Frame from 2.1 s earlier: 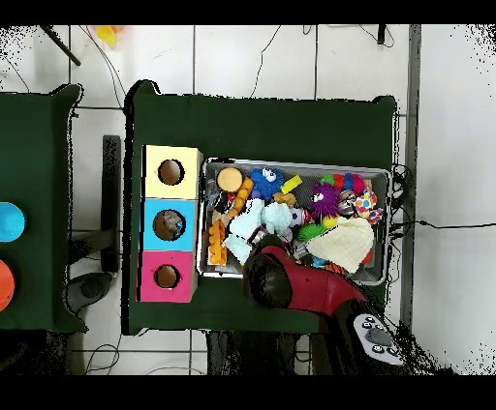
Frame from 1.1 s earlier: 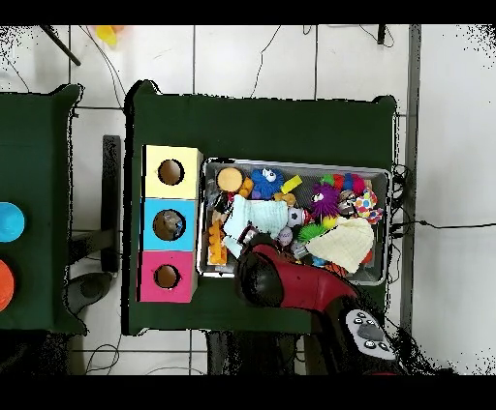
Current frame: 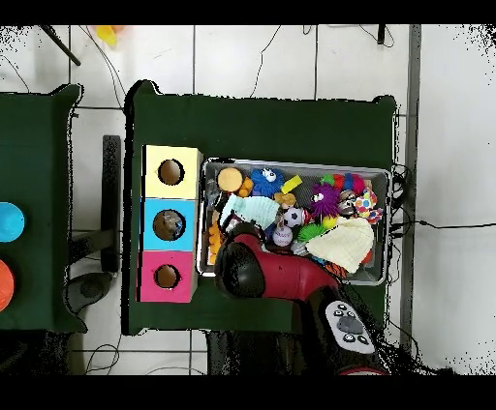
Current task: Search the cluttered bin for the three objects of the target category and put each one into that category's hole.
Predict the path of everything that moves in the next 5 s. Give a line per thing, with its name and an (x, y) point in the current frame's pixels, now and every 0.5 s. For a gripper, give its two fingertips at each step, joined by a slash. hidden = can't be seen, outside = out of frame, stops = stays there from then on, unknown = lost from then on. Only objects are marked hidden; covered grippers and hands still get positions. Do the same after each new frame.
gripper: (239, 213)/(253, 219) (237, 207)/(250, 213) (230, 202)/(243, 209) (220, 193)/(234, 199) (213, 184)/(227, 190) (213, 171)/(227, 178) (213, 159)/(227, 166) (219, 154)/(233, 161) (223, 155)/(236, 163) (224, 157)/(237, 165) (224, 159)/(237, 167)

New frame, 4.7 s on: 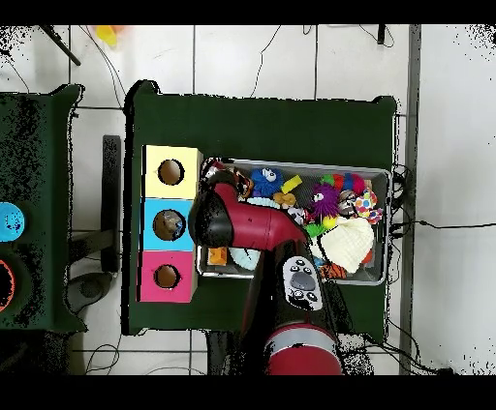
gripper: (224, 158)/(237, 166) (224, 161)/(237, 168) (224, 167)/(237, 174) (223, 171)/(236, 178) (222, 180)/(235, 187) (219, 187)/(232, 193) (219, 185)/(232, 192) (219, 185)/(231, 191) (219, 185)/(231, 191) (219, 185)/(231, 191) (215, 185)/(227, 192)

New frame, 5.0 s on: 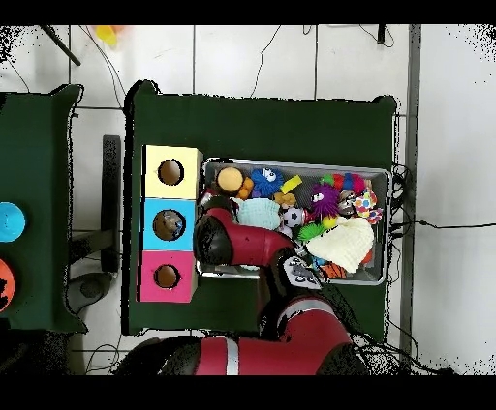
gripper: (215, 186)/(227, 192) (215, 185)/(227, 192) (215, 185)/(227, 192) (216, 189)/(228, 195) (218, 191)/(230, 198) (219, 195)/(219, 195) (219, 196)/(219, 196) (217, 200)/(217, 200) (215, 208)/(215, 208) (215, 210)/(215, 210) (211, 207)/(223, 214)

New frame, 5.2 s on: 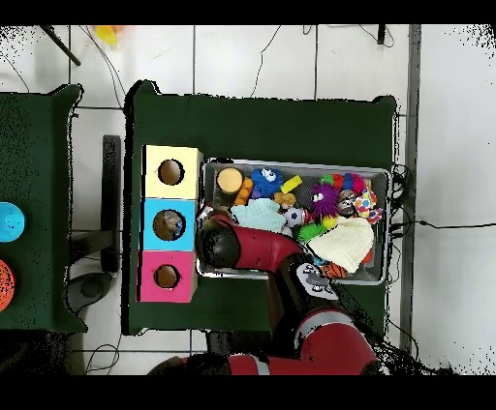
grey toy animal: hidden hidden hidden hidden hidden hidden (214, 214) (208, 218) (200, 227) (189, 237) (177, 246)
gripper: (211, 207)/(223, 214) (211, 208)/(223, 215) (211, 211)/(223, 218) (212, 207)/(224, 213) (216, 211)/(216, 211) (216, 211)/(216, 211) (215, 215)/(215, 215) (210, 226)/(210, 226) (202, 231)/(202, 231) (196, 237)/(196, 237) (179, 256)/(179, 256)

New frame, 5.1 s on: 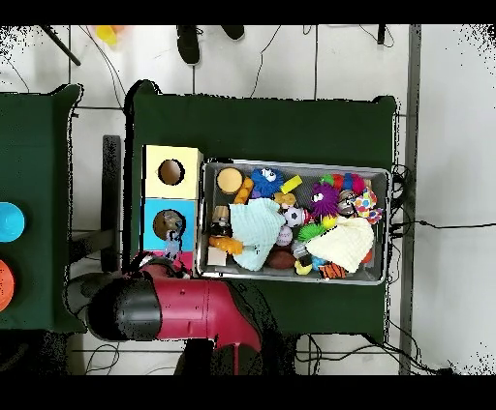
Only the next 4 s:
grey toy animal: (173, 248) (171, 244) (171, 243) (171, 242) (172, 235) (173, 224) stops
gripper: (174, 259)/(174, 259) (171, 258)/(171, 258) (172, 253)/(172, 253) (172, 253)/(172, 253) (173, 245)/(173, 245) (172, 232)/(172, 232) (164, 218)/(179, 226) (168, 216)/(182, 224) (174, 214)/(188, 222)

